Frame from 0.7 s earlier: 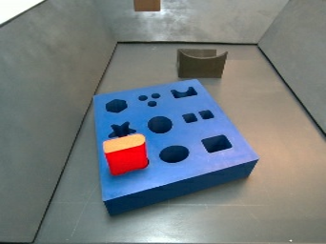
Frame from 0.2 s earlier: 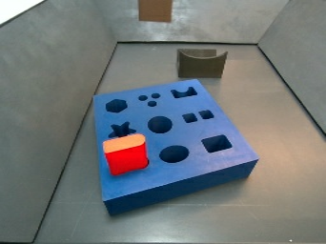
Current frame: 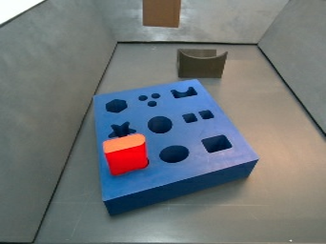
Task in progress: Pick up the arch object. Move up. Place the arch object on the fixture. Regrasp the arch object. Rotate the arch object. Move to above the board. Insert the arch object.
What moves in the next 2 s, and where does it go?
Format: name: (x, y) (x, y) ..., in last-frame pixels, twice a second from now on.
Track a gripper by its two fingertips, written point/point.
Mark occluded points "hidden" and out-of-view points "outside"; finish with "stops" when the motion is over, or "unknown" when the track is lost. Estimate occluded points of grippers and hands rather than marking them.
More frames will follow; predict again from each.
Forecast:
brown arch block: (161, 12) (171, 15) (188, 26) (201, 40) (195, 55)
gripper: outside outside outside (218, 26)/(196, 26) (210, 43)/(191, 44)

